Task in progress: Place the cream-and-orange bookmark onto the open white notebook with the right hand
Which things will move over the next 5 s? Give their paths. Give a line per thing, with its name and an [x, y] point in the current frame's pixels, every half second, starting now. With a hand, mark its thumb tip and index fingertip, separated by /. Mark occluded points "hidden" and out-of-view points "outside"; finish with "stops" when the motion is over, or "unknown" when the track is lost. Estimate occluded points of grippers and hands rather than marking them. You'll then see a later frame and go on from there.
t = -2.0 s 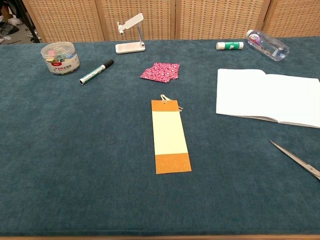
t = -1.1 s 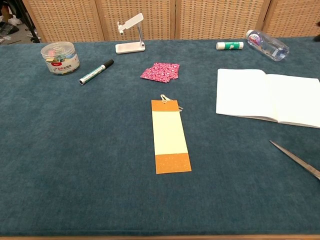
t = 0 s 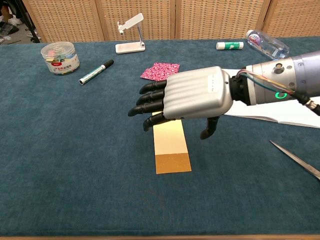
cream-and-orange bookmark: [170, 135] [170, 135] [170, 134] [166, 124] [181, 69] [228, 18] [280, 43] [290, 70] [288, 88] [288, 93] [288, 97]
right robot hand: [202, 137]/[146, 130] [188, 143]/[139, 138] [188, 143]/[151, 142] [183, 136]/[148, 132] [196, 88]/[163, 79] [241, 40]/[210, 29] [294, 59]/[263, 54] [306, 85]/[274, 80] [305, 99]/[274, 95] [304, 101]/[274, 97] [309, 99]/[270, 96]

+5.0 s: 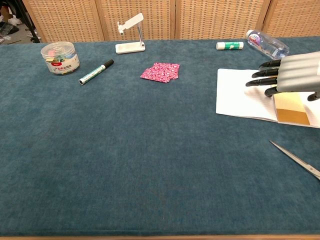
right robot hand: [309, 99]/[270, 96] [307, 88]/[265, 78] [308, 64]/[283, 58] [317, 64]/[283, 70] [312, 74]/[280, 81] [317, 82]/[287, 89] [313, 91]/[285, 98] [308, 93]/[281, 100] [302, 93]/[275, 100] [297, 91]/[270, 98] [297, 78]/[267, 84]

